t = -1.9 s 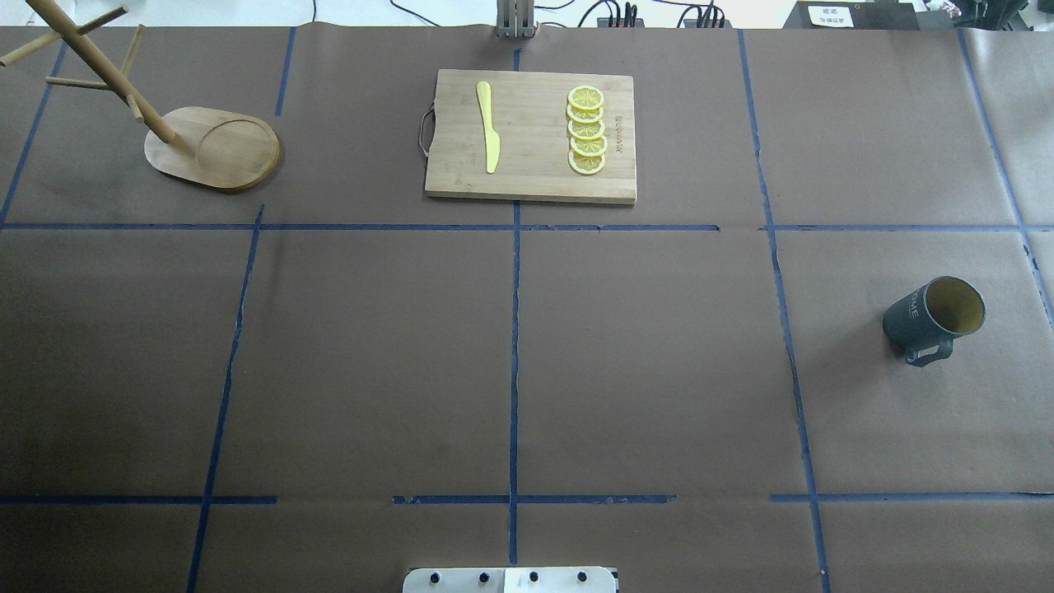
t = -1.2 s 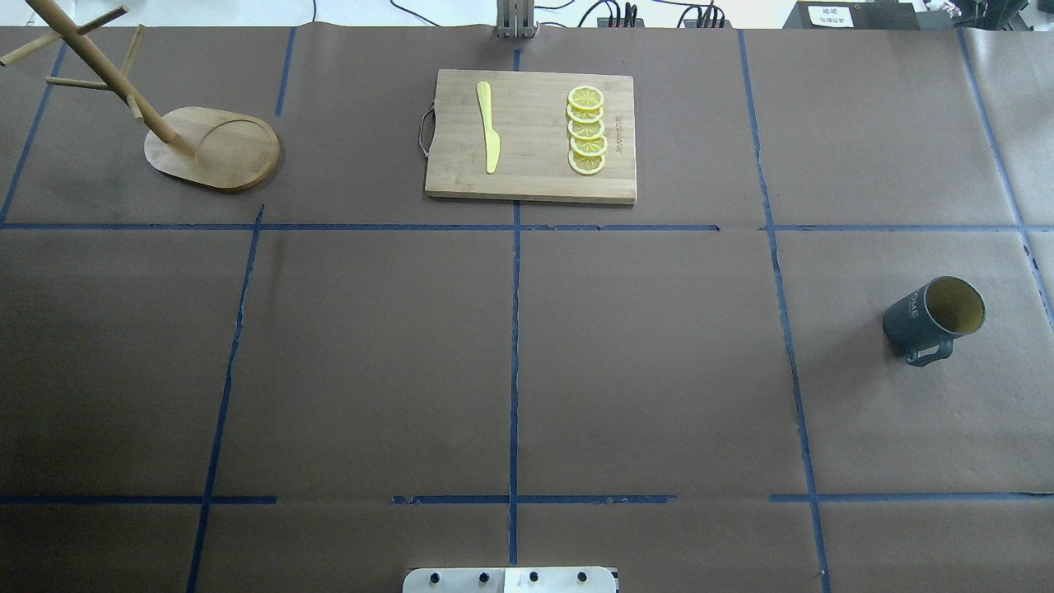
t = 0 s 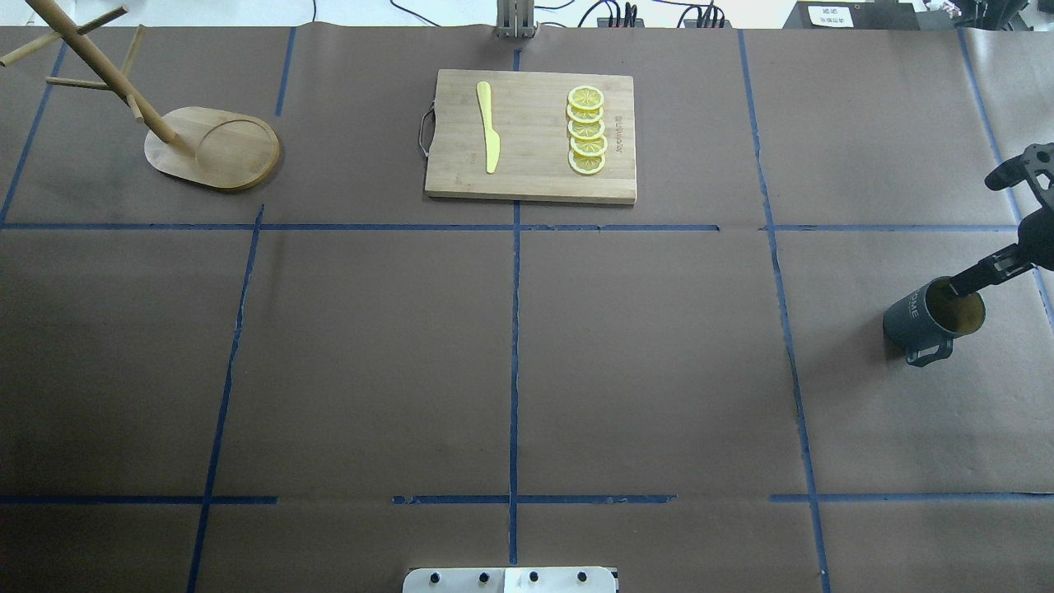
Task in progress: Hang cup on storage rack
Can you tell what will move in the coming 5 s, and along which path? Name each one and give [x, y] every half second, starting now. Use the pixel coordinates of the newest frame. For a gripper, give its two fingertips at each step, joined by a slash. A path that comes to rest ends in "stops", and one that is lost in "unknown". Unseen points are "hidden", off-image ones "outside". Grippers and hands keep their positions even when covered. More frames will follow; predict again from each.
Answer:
dark teal mug: [934, 320] [934, 320] [926, 314] [918, 308] [902, 300] [828, 276] [637, 300] [515, 319] [513, 328] [511, 337] [511, 338]
robot's right gripper: [953, 289]/[1001, 267] [943, 314]/[989, 291] [942, 317]/[968, 304] [952, 310]/[954, 309] [923, 284]/[925, 284] [773, 286]/[776, 287] [613, 323]/[616, 325] [540, 337]/[543, 339] [534, 345]/[537, 347] [525, 340]/[556, 356] [523, 311]/[588, 338]

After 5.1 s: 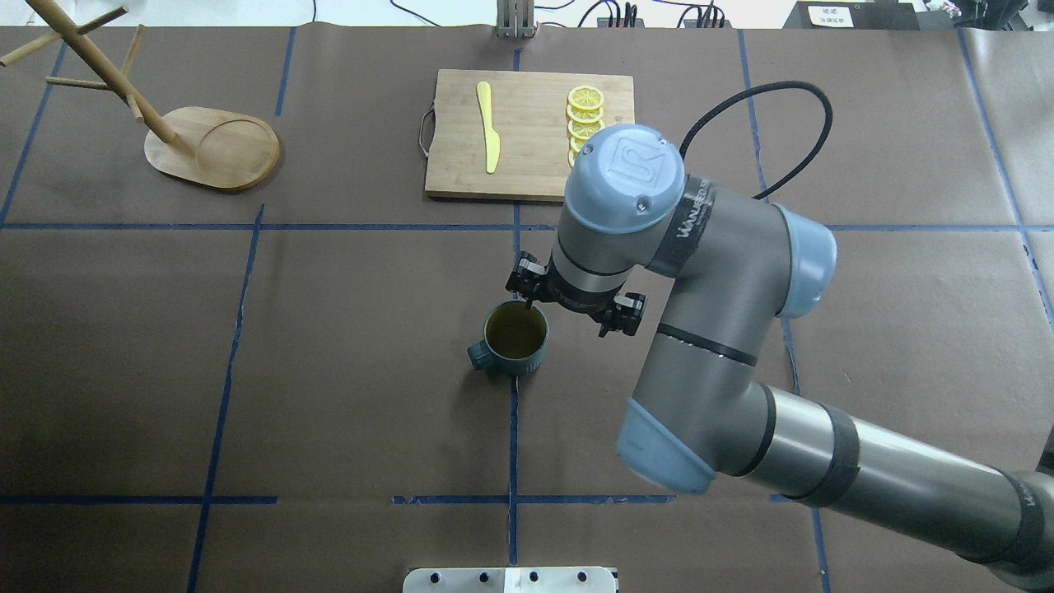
robot's left gripper: outside outside outside outside outside outside [59, 215]/[83, 260] [220, 256]/[248, 303] [360, 312]/[390, 362] [444, 341]/[474, 391] [469, 350]/[499, 401]
robot's right gripper: [537, 298]/[604, 324] [696, 220]/[769, 230] [923, 214]/[989, 204] outside outside outside outside stops

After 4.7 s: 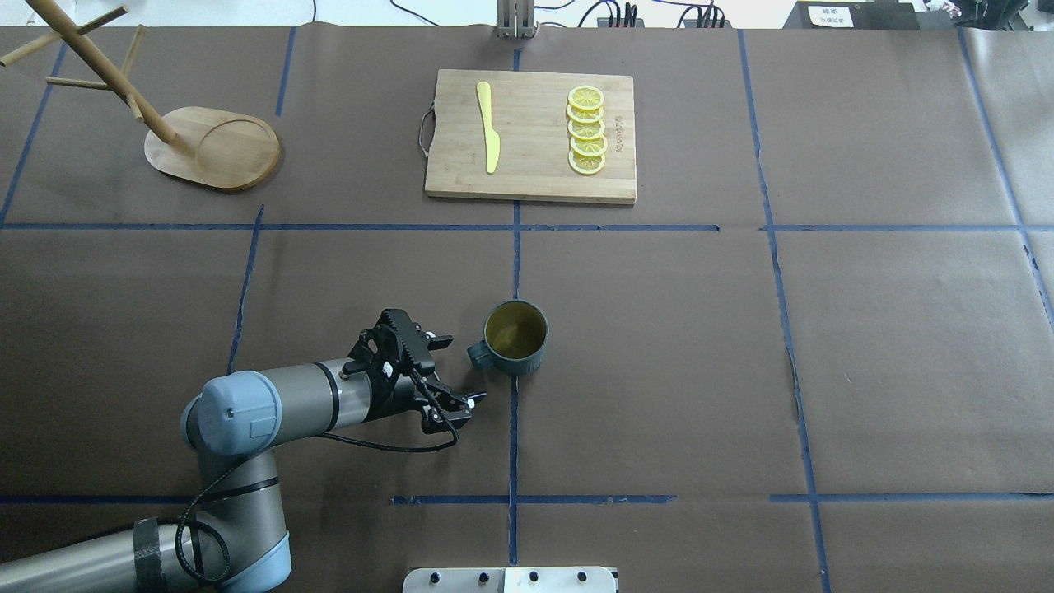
dark teal mug: [511, 338] [511, 338] [514, 335] [522, 327] [531, 312] [528, 288] [500, 233] [433, 136] [339, 34] [290, 5] hidden
robot's left gripper: [455, 347]/[484, 397] [479, 349]/[509, 400] [486, 337]/[514, 380] [498, 348]/[505, 359] [510, 341]/[518, 352] [506, 309]/[517, 317] [480, 253]/[490, 254] [422, 153]/[430, 145] [349, 65]/[353, 51] [292, 5]/outside outside

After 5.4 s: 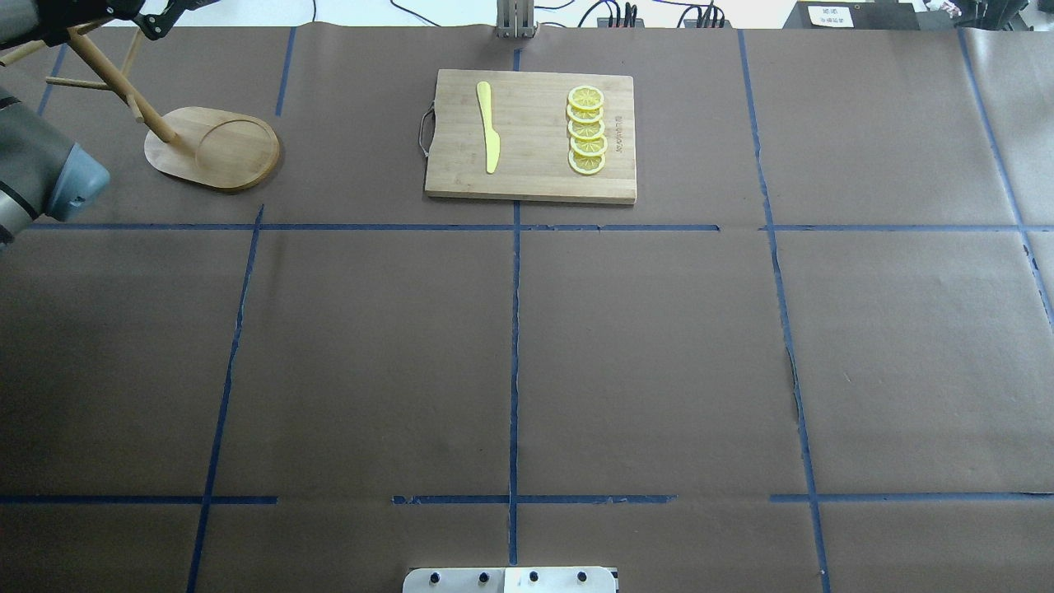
dark teal mug: [196, 0] [180, 4] [163, 13] [145, 22] [133, 31] [122, 39] [129, 36] stops
robot's left gripper: outside outside [152, 3]/outside [136, 19]/[125, 2] [125, 33]/[114, 16] [117, 47]/[106, 30] [123, 65]/[93, 21] [126, 76]/[79, 6] [122, 66]/outside [78, 51]/outside [34, 37]/outside

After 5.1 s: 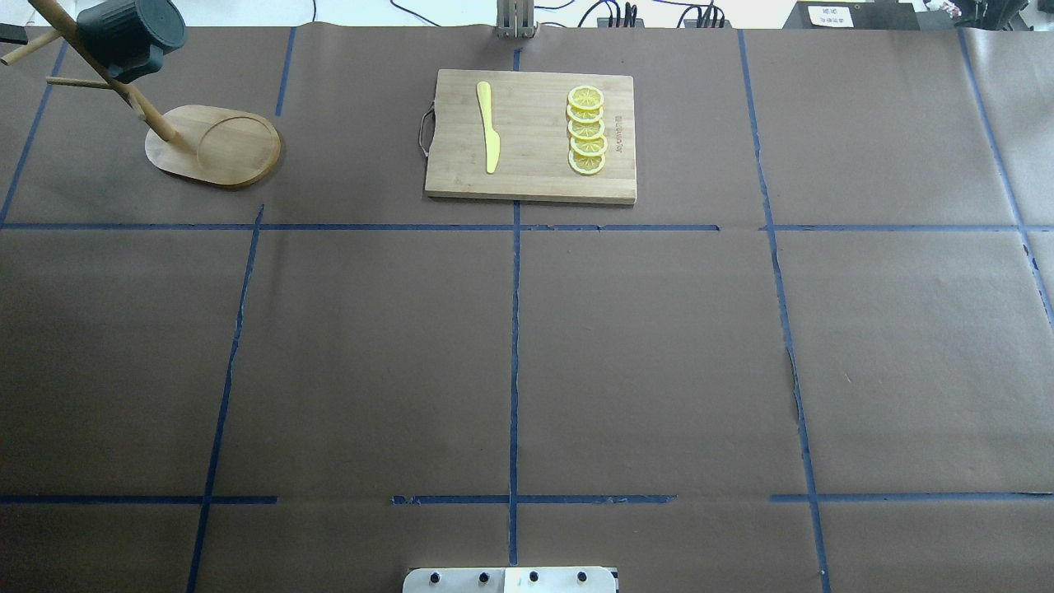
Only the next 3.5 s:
dark teal mug: [130, 35] [119, 54] [109, 74] stops
wooden mug rack: [161, 109] [155, 119] [148, 129] stops
robot's left gripper: [30, 42]/outside [11, 67]/[41, 46] outside/[35, 60] outside/[21, 69] outside outside outside outside

